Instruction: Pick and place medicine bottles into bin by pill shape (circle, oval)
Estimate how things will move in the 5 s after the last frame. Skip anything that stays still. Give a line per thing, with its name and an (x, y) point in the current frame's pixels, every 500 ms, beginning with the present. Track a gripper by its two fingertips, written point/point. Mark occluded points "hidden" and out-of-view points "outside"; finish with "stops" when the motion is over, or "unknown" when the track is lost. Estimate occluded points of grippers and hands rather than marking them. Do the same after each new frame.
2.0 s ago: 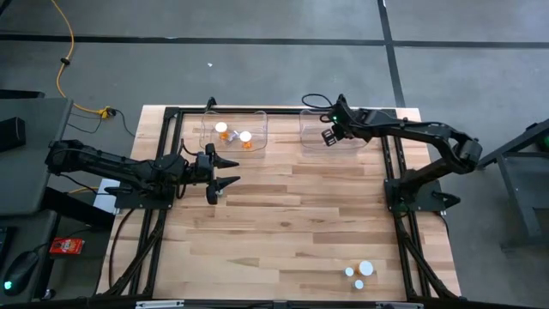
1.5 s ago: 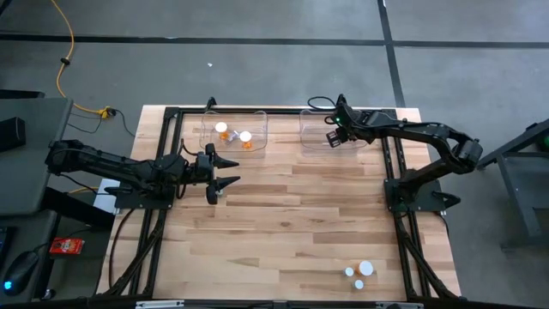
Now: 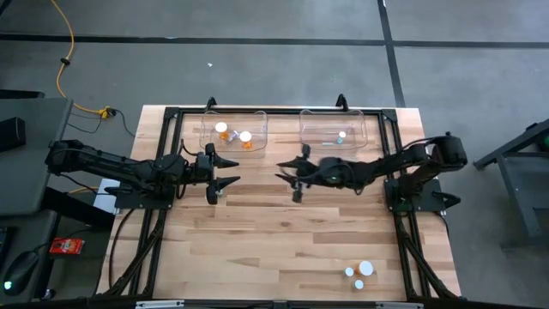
small teal pill bottle: (219, 192) (219, 192) (219, 192) hidden hidden (226, 185) (259, 173) (272, 170) stops
robot's left gripper: (239, 165)/(240, 177) (239, 165)/(240, 176) (221, 174)/(226, 184) (215, 181)/(221, 190) (216, 185)/(222, 193) (222, 186)/(225, 190) (261, 170)/(263, 177) (275, 165)/(277, 171) (279, 165)/(281, 171) stops
robot's right gripper: (274, 174)/(276, 166) (307, 164)/(309, 156) (307, 163)/(309, 156) (307, 164)/(309, 156) (307, 163)/(309, 156) (307, 164)/(309, 156) (303, 171)/(304, 163) (287, 176)/(288, 168) (279, 176)/(281, 168) stops

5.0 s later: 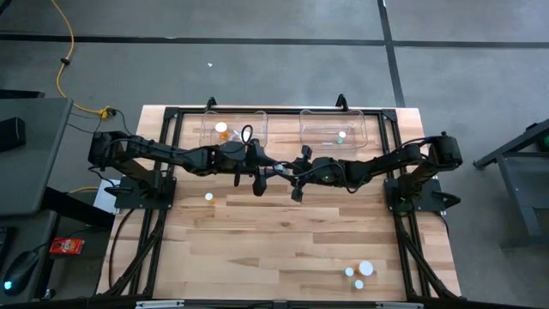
small teal pill bottle: (276, 168) (278, 168) (301, 161) (326, 133) hidden hidden (325, 137) hidden (325, 137) stops
robot's left gripper: (281, 164)/(282, 170) (281, 163)/(282, 172) (266, 153)/(267, 163) (240, 154)/(241, 164) (238, 151)/(239, 161) (238, 151)/(239, 161) (238, 151)/(239, 161) (238, 152)/(239, 162) (238, 153)/(239, 163) (239, 153)/(239, 163) (242, 174)/(243, 185)
robot's right gripper: (278, 174)/(279, 167) (278, 173)/(279, 168) (293, 164)/(295, 159) (321, 136)/(324, 133) (330, 128)/(334, 126) (323, 136)/(327, 134) (323, 136)/(330, 134) (307, 128)/(313, 121) (304, 166)/(307, 156) stops

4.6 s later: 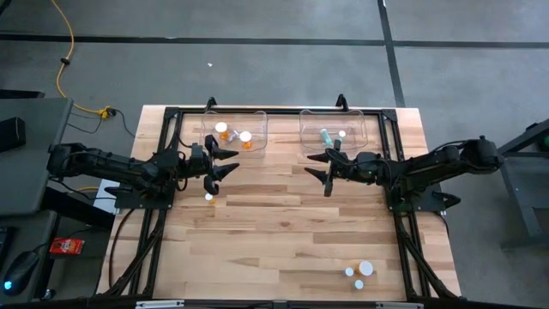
small orange pill bottle: (211, 199) hidden hidden (211, 199) (211, 199) (212, 199) (239, 179) (266, 164) (272, 169) stops
robot's left gripper: (239, 154)/(239, 164) (234, 177)/(236, 188) (211, 184)/(214, 199) (207, 190)/(210, 204) (208, 192)/(211, 204) (210, 195)/(211, 200) (239, 171)/(240, 178) (266, 159)/(266, 165) (270, 165)/(270, 172) stops
robot's right gripper: (304, 168)/(306, 158) (304, 169)/(306, 159) (304, 169)/(306, 159) (304, 169)/(306, 159) (304, 169)/(306, 159) (304, 169)/(306, 159) (304, 168)/(306, 157) (304, 171)/(305, 160) (297, 173)/(299, 161) (278, 181)/(279, 165) (269, 184)/(269, 170)

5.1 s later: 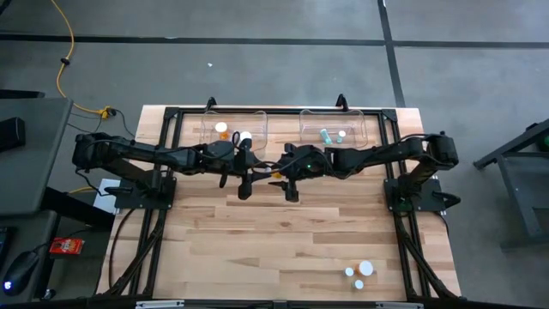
small orange pill bottle: (274, 173) (275, 174) (282, 171) (290, 168) (299, 162) (324, 133) (323, 127) (314, 132) (310, 137) stops
robot's left gripper: (271, 168)/(271, 175) (271, 168)/(271, 175) (271, 168)/(271, 175) (269, 165)/(270, 176) (246, 161)/(247, 173) (234, 158)/(235, 169) stops
robot's right gripper: (269, 184)/(269, 170) (270, 181)/(270, 173) (271, 180)/(271, 174) (272, 181)/(272, 175) (294, 170)/(295, 165) (318, 137)/(321, 133) (320, 134)/(323, 131) (313, 138)/(317, 135) (315, 138)/(322, 131) (322, 170)/(323, 159) (323, 175)/(324, 164)

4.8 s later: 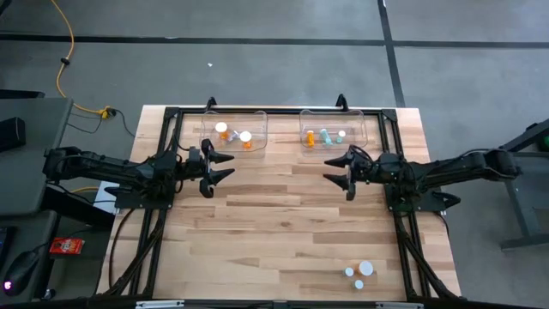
small teal pill bottle: (357, 283) (357, 283) (357, 283) (357, 283) (357, 283) (357, 283) hidden hidden hidden (353, 296) (353, 296)
robot's right gripper: (323, 175)/(324, 163) (325, 197)/(327, 185) (334, 238)/(335, 223) (342, 246)/(346, 230) (346, 271)/(351, 256) (358, 280)/(370, 264) (360, 278)/(373, 263) (359, 276)/(372, 262) (359, 278)/(372, 263) (358, 278)/(371, 264) (361, 273)/(371, 263)

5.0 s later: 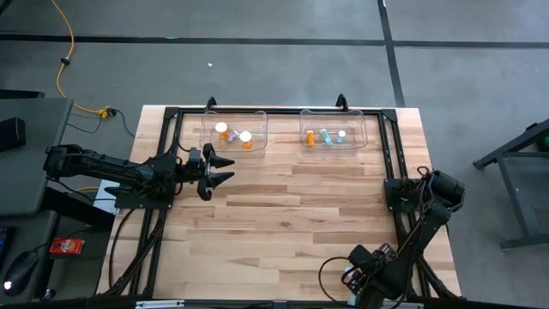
large orange pill bottle: (360, 269) (342, 235) (311, 210) (264, 199) (263, 202) (262, 203) (262, 203) (262, 203) (261, 194) (248, 148) (236, 132)
robot's left gripper: (235, 163)/(234, 173) (235, 162)/(234, 173) (237, 172)/(236, 183) (252, 189)/(250, 205) (264, 196)/(262, 212) (266, 199)/(263, 215) (265, 201)/(263, 212) (266, 200)/(264, 211) (265, 194)/(264, 205) (245, 142)/(251, 149) (230, 132)/(236, 137)
robot's right gripper: (361, 273)/(371, 263) (361, 246)/(370, 237) (302, 212)/(307, 201) (266, 204)/(269, 192) (267, 209)/(268, 196) (265, 210)/(266, 197) (265, 209)/(266, 197) (265, 210)/(266, 197) (270, 206)/(272, 185) (291, 198)/(294, 178) (291, 198)/(295, 178)

